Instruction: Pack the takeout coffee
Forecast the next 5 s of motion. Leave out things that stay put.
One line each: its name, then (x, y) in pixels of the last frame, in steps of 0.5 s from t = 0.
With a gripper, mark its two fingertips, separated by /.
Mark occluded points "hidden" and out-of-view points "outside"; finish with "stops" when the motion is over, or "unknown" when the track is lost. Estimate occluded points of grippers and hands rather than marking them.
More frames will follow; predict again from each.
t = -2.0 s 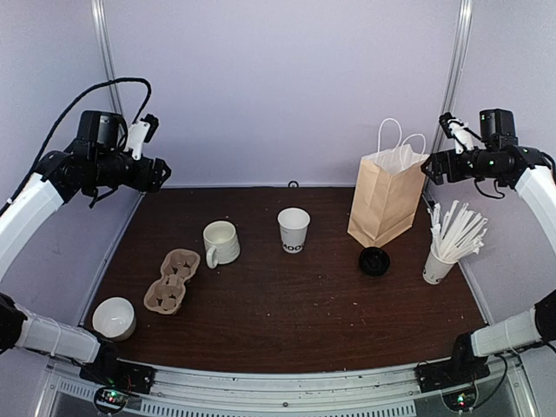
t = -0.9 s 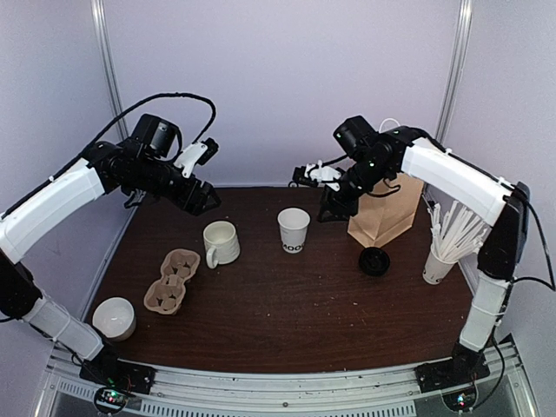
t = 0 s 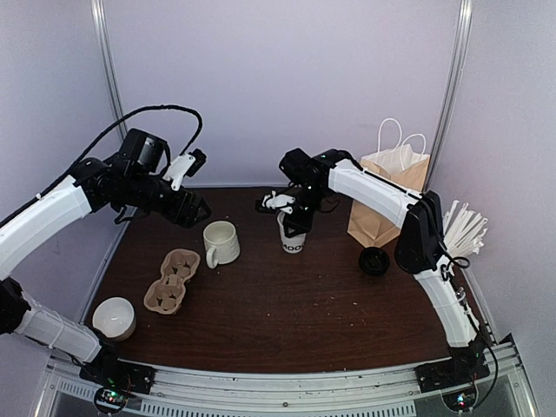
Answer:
white paper coffee cup: (294, 230) (291, 254) (307, 294) stops
black plastic lid: (374, 260) (374, 260) (374, 260) (374, 260) (374, 260) (374, 260) (374, 260) (374, 259) (376, 255) (368, 237) (335, 200)
robot's left gripper: (189, 202)/(210, 214) (183, 200)/(206, 213) (175, 202)/(198, 216) (172, 200)/(195, 215) (182, 205)/(202, 218) (224, 192)/(243, 202) (218, 202)/(238, 212) (218, 201)/(238, 212) (219, 201)/(238, 212) (221, 203)/(240, 214) (233, 199)/(250, 224)
robot's right gripper: (288, 237)/(289, 232) (288, 251)/(288, 251) (307, 300)/(307, 300) (303, 301)/(302, 299) (326, 279)/(325, 264) (366, 267)/(372, 257) (365, 272)/(370, 264) (365, 270)/(367, 268) (370, 263)/(371, 262) (370, 262)/(371, 261) (335, 205)/(335, 205)

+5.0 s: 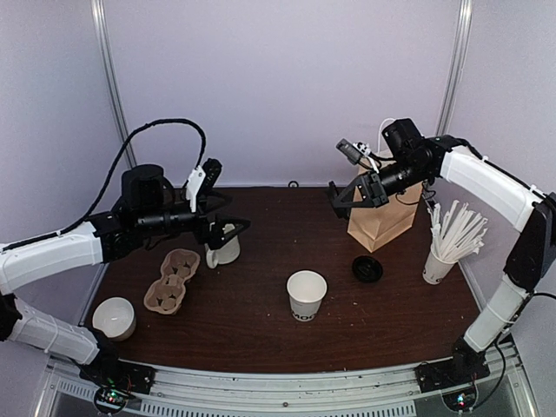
black plastic lid: (335, 200) (324, 183) (317, 176) (317, 172) (315, 170) (313, 172) (306, 181) (294, 226) (304, 270) (305, 278) (308, 281)
robot's left gripper: (233, 199)/(250, 224) (287, 172)/(305, 210) (295, 156)/(316, 193) (302, 160)/(320, 197) (300, 159)/(320, 192) (303, 158)/(321, 187) (294, 173)/(310, 199) (284, 221)/(293, 248) (295, 260)/(298, 288) (298, 265)/(300, 292) (302, 267)/(304, 294)
robot's right gripper: (335, 205)/(335, 205) (322, 175)/(321, 176) (321, 174)/(320, 175) (321, 169)/(319, 170) (319, 165)/(317, 166) (318, 165)/(316, 166) (345, 162)/(348, 164) (366, 214)/(379, 203) (373, 224)/(385, 212) stops

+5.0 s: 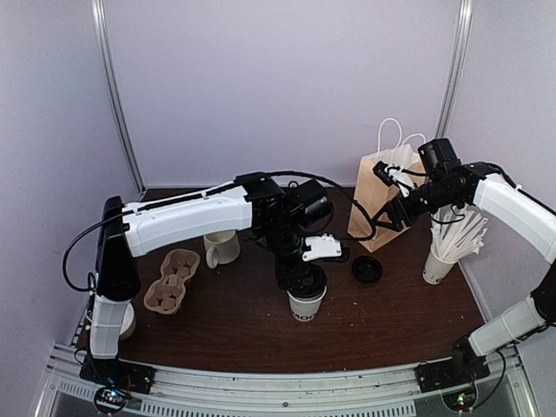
robot's left gripper: (302, 266)/(304, 293) (304, 267)/(305, 295) (305, 269)/(305, 297) (304, 270)/(304, 299) (305, 265)/(304, 301) (301, 250)/(300, 290) (276, 227)/(292, 250) (280, 257)/(299, 267) (287, 266)/(303, 271) (288, 277)/(302, 281) (291, 278)/(302, 282)
robot's right gripper: (373, 222)/(385, 210) (373, 221)/(385, 210) (372, 221)/(384, 210) (372, 222)/(384, 211) (372, 223)/(384, 212) (372, 224)/(384, 213) (352, 243)/(357, 234) (333, 276)/(336, 273) (328, 279)/(331, 279) (325, 279)/(328, 279) (324, 280)/(326, 281)

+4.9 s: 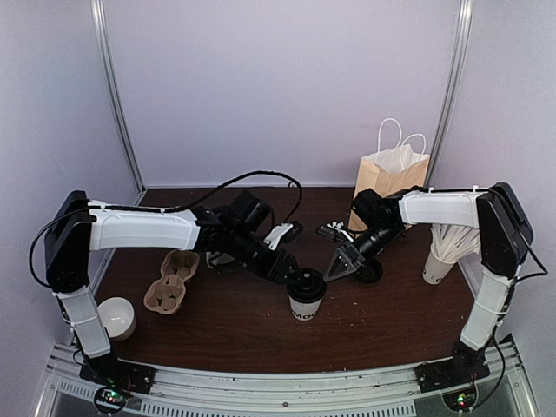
white paper coffee cup: (307, 295) (307, 295) (307, 295) (307, 295) (306, 294) (303, 294) (296, 291) stops
black plastic lid: (307, 284) (307, 284) (307, 284) (307, 284) (306, 284) (304, 283) (295, 282) (300, 276) (299, 275) stops
robot's left gripper: (290, 278)/(303, 282) (291, 279)/(302, 282) (291, 280)/(302, 283) (287, 276)/(303, 281) (291, 256)/(309, 263) (299, 262)/(312, 267) (289, 269)/(301, 273) (275, 258)/(295, 263) (262, 256)/(276, 256) (267, 260)/(279, 258) (269, 267)/(279, 265)
robot's right gripper: (324, 280)/(326, 281) (324, 281)/(327, 282) (324, 282)/(328, 282) (323, 277)/(327, 274) (334, 281)/(339, 273) (323, 289)/(327, 285) (318, 272)/(322, 269) (323, 275)/(328, 272) (321, 285)/(326, 284) (316, 290)/(321, 291) (313, 289)/(318, 291)

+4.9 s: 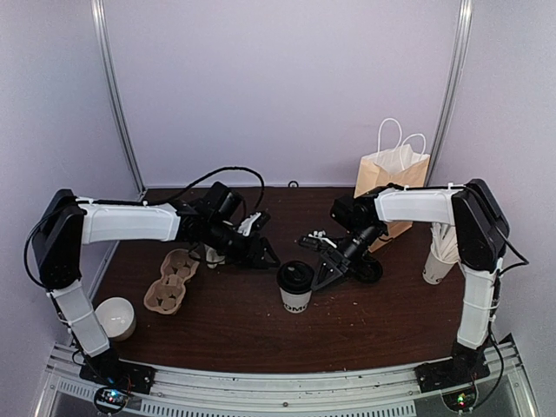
robot's left gripper: (268, 267)/(279, 265) (273, 270)/(283, 267) (274, 269)/(282, 268) (258, 300)/(266, 300) (257, 268)/(273, 270) (274, 261)/(292, 266) (285, 268)/(297, 272) (286, 269)/(296, 271) (285, 268)/(296, 270) (273, 264)/(298, 273) (285, 249)/(305, 258)
robot's right gripper: (313, 289)/(318, 291) (312, 289)/(318, 291) (314, 291)/(320, 292) (315, 292)/(322, 292) (315, 283)/(323, 282) (317, 275)/(324, 273) (316, 277)/(322, 277) (317, 277)/(322, 279) (316, 275)/(323, 276) (323, 255)/(330, 251) (329, 271)/(335, 266)

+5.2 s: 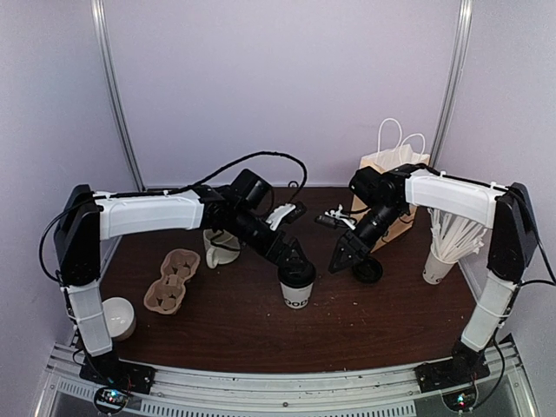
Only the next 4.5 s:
robot's left gripper: (289, 256)/(306, 265) (289, 267)/(303, 273) (277, 269)/(291, 269) (274, 266)/(288, 264) (275, 266)/(288, 263) (274, 267)/(288, 264) (271, 266)/(287, 264) (265, 254)/(285, 256) (274, 251)/(294, 253) (278, 260)/(295, 261)
robot's right gripper: (331, 271)/(337, 265) (330, 268)/(335, 263) (322, 276)/(329, 272) (303, 288)/(311, 288) (302, 280)/(311, 281) (307, 281)/(316, 281) (307, 280)/(316, 279) (304, 256)/(314, 253) (313, 263)/(321, 261) (311, 260)/(319, 261)

